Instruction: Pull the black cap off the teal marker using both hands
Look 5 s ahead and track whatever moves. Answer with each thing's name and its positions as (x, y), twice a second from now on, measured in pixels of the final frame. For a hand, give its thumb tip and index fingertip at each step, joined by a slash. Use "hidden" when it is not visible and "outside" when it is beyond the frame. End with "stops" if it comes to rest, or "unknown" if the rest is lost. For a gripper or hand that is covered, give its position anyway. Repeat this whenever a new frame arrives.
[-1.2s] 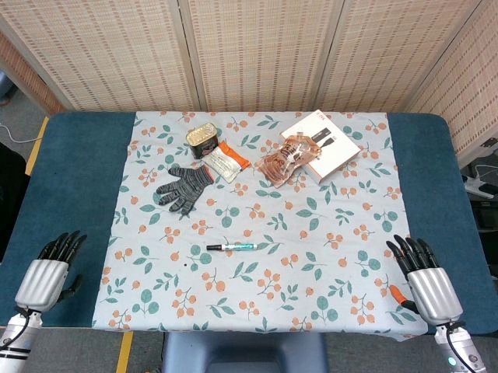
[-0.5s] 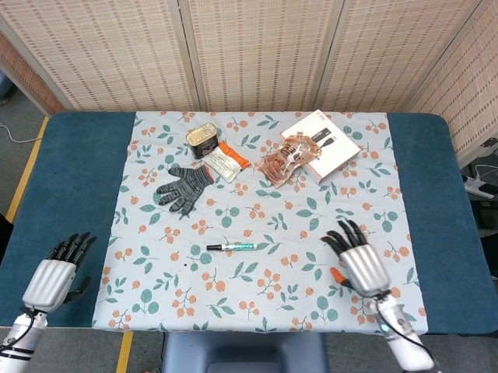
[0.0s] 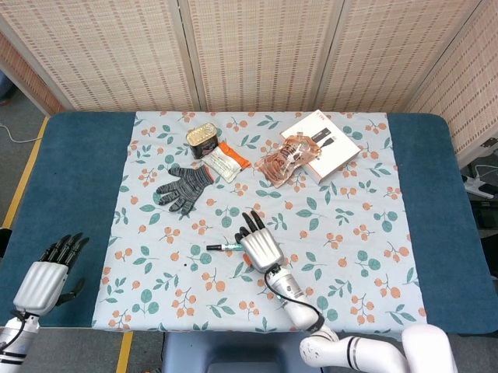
left robot hand: (83, 279)/(89, 239) (82, 279)/(88, 238) (83, 279)/(89, 238) (96, 271)/(103, 238) (121, 259)/(129, 238) (191, 254)/(198, 231) (208, 251)/(214, 234) (211, 251)/(215, 236) (211, 249)/(214, 239) stops
right robot hand: (244, 253)/(236, 235) (238, 252)/(230, 235) (240, 252)/(234, 234) (239, 252)/(233, 235) (237, 252)/(229, 235) (237, 251)/(230, 234) stops

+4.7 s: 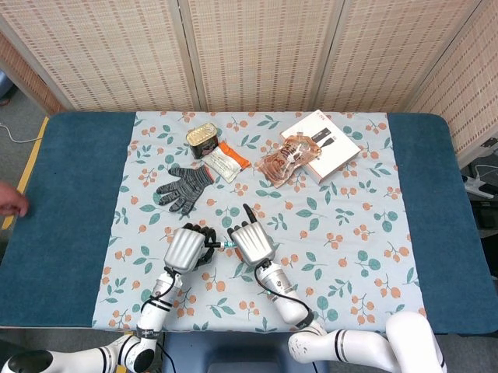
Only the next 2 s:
black marker cap: (212, 245) (212, 242) (207, 235) (200, 228) (200, 227)
teal marker: (236, 244) (236, 242) (238, 239) (245, 243) (248, 244)
left robot hand: (212, 248)/(214, 239) (212, 245)/(213, 236) (209, 241)/(209, 231) (199, 237)/(199, 227) (174, 242)/(177, 216)
right robot hand: (236, 249)/(229, 231) (236, 247)/(230, 228) (240, 244)/(234, 226) (248, 248)/(242, 230) (262, 252)/(249, 226)

